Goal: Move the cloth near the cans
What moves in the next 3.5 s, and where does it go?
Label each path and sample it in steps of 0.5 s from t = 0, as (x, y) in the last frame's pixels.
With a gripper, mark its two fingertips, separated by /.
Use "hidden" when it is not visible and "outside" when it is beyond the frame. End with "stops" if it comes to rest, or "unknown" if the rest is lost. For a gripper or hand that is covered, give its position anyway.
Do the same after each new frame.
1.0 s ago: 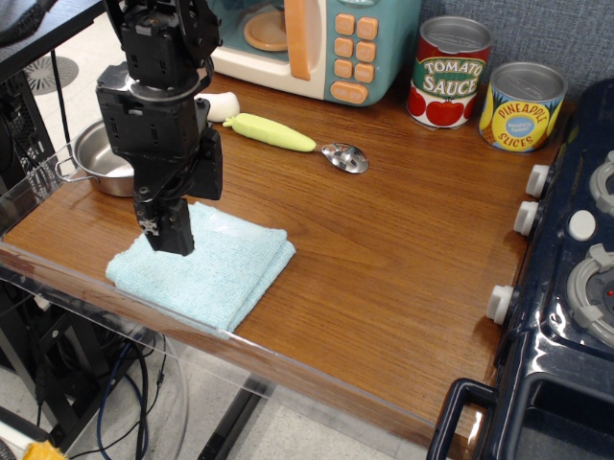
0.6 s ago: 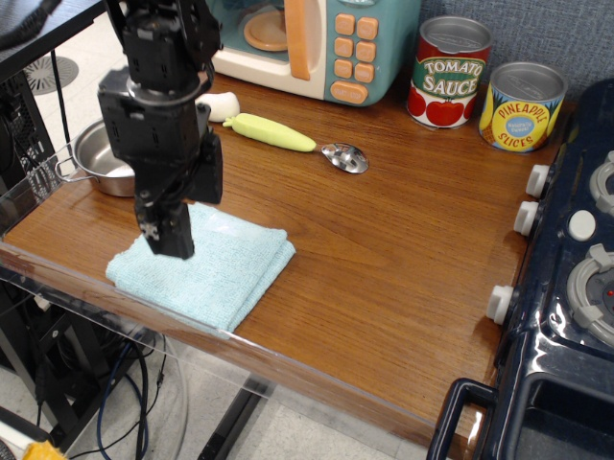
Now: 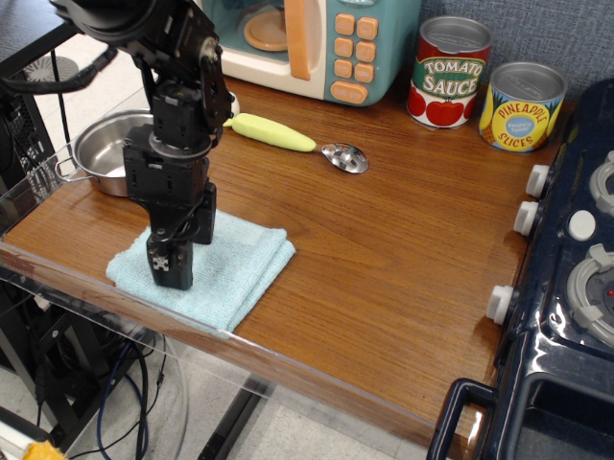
light blue folded cloth: (202, 265) (210, 259) (255, 243) (338, 215) (417, 181) (428, 191) (436, 208) (438, 214)
black robot gripper: (174, 285)/(201, 241) (184, 276)/(211, 232) (231, 261)/(255, 218) (315, 231)/(335, 191) (396, 197)/(415, 159) (406, 206)/(425, 167) (413, 221)/(433, 184) (413, 206)/(436, 167)

